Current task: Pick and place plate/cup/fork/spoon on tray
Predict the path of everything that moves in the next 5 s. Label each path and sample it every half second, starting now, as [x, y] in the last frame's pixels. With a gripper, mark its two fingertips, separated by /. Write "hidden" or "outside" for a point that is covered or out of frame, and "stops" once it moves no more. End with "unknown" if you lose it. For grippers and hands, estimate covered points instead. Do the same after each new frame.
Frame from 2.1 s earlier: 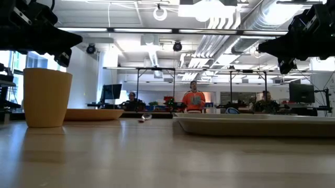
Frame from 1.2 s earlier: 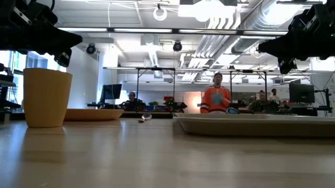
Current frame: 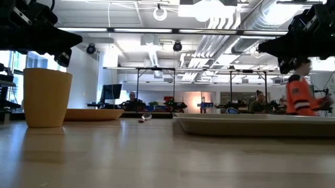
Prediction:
orange plate: [91, 114] [91, 114] [91, 114] [91, 114] [91, 114] [91, 114] [91, 114] [91, 114] [91, 114] [114, 88] [137, 63]
robot's left gripper: [82, 39]/[82, 39] [82, 39]/[82, 39] [82, 39]/[82, 39] [84, 39]/[84, 39] [91, 23]/[91, 18] [114, 45]/[123, 36] [107, 94]/[117, 91] [97, 118]/[106, 121] [103, 117]/[103, 118] [112, 88]/[112, 88] [145, 47]/[145, 47]

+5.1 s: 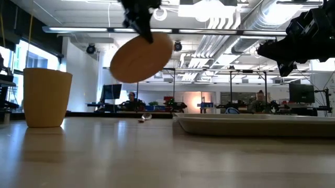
orange plate: [141, 57] [182, 72] [223, 87] [246, 98] [243, 105] [240, 112] [241, 113] stops
robot's left gripper: [154, 41]/[154, 41] [197, 56]/[197, 56] [222, 95]/[222, 95] [234, 106]/[234, 106] [235, 108]/[235, 109] [240, 107]/[240, 109] [241, 101]/[243, 105] [213, 65]/[213, 65] [189, 6]/outside outside outside
robot's right gripper: [257, 53]/[257, 53] [257, 53]/[257, 53] [257, 53]/[257, 53] [257, 53]/[257, 53] [257, 53]/[257, 53] [257, 53]/[257, 53] [257, 53]/[257, 53] [257, 53]/[257, 53] [256, 41]/[256, 41] [268, 3]/[268, 3] outside

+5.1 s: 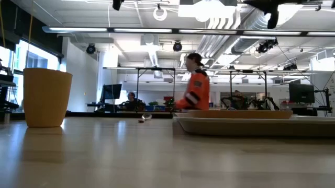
robot's left gripper: outside outside [141, 5]/outside [140, 65]/[147, 61] [138, 102]/[147, 102] [139, 118]/[149, 118] [141, 121]/[146, 121] [145, 105]/[145, 105] [148, 49]/[148, 49] [155, 83]/[158, 82] [155, 110]/[160, 111]
robot's right gripper: outside/[240, 4] outside/[218, 5] outside/[215, 1] outside/[216, 4] outside/[218, 10] stops

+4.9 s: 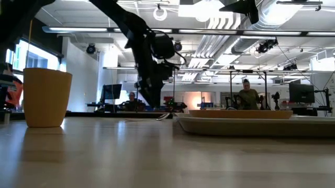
metal spoon: [150, 118] [150, 118] [150, 118] [151, 118] [152, 102] [153, 67] [161, 41] [196, 13] [238, 40] [256, 88] [270, 120]
robot's left gripper: [154, 108]/[159, 108] [150, 113]/[155, 115] [148, 121]/[152, 123] [150, 121]/[151, 121] [153, 102]/[153, 102] [154, 63]/[155, 63] [165, 40]/[165, 40] [202, 9]/[202, 9] [241, 39]/[241, 39] [263, 101]/[263, 101] [263, 120]/[263, 120]
robot's right gripper: outside/[218, 10] outside/[218, 11] outside/[213, 15] outside/[213, 13] outside/[213, 13] outside/[212, 11] outside outside outside outside outside

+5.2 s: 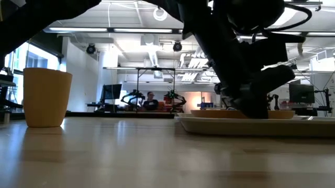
metal spoon: [272, 124] [270, 124] [277, 124] [284, 124] [288, 124] [290, 124] [290, 124] stops
robot's left gripper: [266, 125]/[266, 125] [267, 123]/[267, 123] [274, 123]/[274, 123] [279, 124]/[279, 124] [280, 124]/[281, 124] [278, 123]/[283, 124] [275, 104]/[285, 104] [224, 58]/[229, 55] [193, 4]/outside outside outside

